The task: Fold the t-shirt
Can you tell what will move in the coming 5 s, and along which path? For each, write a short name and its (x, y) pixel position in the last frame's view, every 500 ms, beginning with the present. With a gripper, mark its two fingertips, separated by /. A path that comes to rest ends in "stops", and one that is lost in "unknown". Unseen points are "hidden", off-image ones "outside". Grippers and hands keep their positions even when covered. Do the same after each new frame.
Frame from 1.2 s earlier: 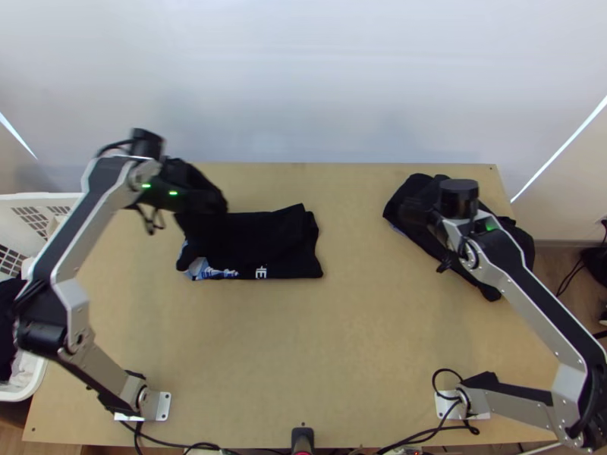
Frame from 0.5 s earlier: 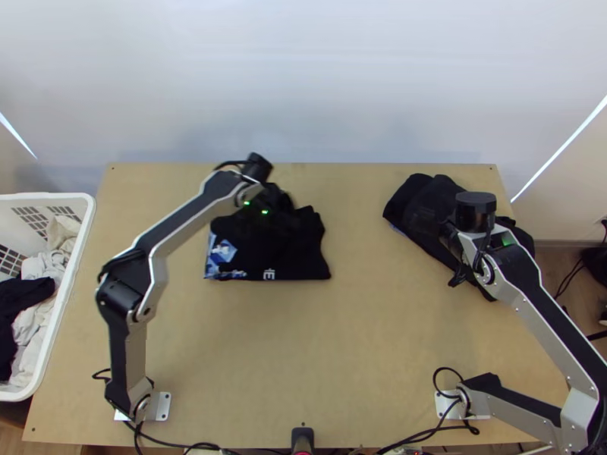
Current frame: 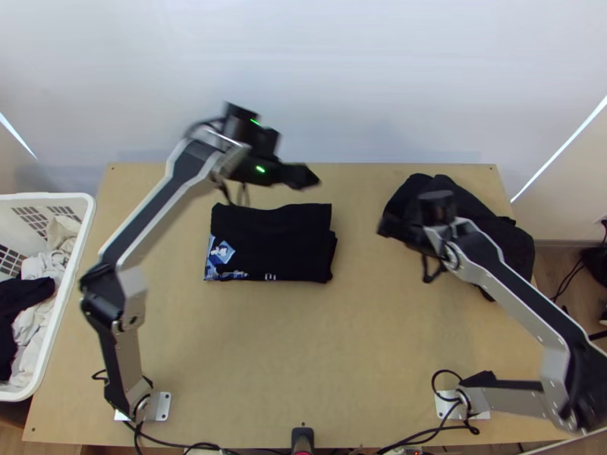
black t-shirt with blue print: (270, 243) (270, 243) (270, 243) (270, 243) (269, 243) (278, 232) (368, 163) (430, 143) (449, 161) (458, 183) (458, 206)
robot's left gripper: (294, 179)/(319, 181) (220, 158)/(245, 156) (202, 159)/(228, 156) (190, 160)/(216, 155) (178, 155)/(204, 149) (172, 154)/(198, 148) (172, 157)/(197, 150) (175, 157)/(200, 151) (176, 155)/(201, 148) (169, 151)/(194, 144) (165, 149)/(190, 142)
robot's right gripper: (374, 224)/(403, 236) (323, 227)/(348, 239) (311, 227)/(336, 238) (307, 236)/(331, 246) (287, 244)/(312, 251) (296, 220)/(299, 222) (359, 146)/(362, 149) (424, 125)/(427, 128) (449, 140)/(451, 143) (469, 170)/(471, 174) (494, 201)/(519, 221)

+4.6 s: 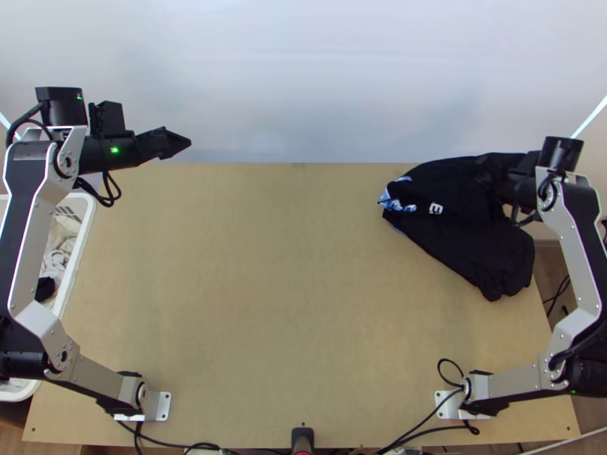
black t-shirt with blue print: (459, 188) (457, 210) (457, 210) (461, 212) (476, 218) (474, 220) stops
robot's left gripper: (168, 150)/(193, 144) (162, 149)/(187, 141) (157, 146)/(181, 137) (149, 136)/(173, 126) (148, 134)/(172, 123) (150, 132)/(174, 121) (141, 130)/(164, 118) (127, 128)/(151, 115) (120, 127)/(147, 116) (78, 132)/(123, 126) (83, 209)/(129, 206)
robot's right gripper: (474, 177)/(477, 180) (512, 213)/(542, 234) (532, 189)/(578, 202) (457, 196)/(489, 210) (507, 240)/(537, 260) (494, 211)/(528, 227) (453, 173)/(491, 177) (424, 173)/(458, 174) (459, 143)/(500, 150) (548, 150)/outside (520, 252)/(582, 252)

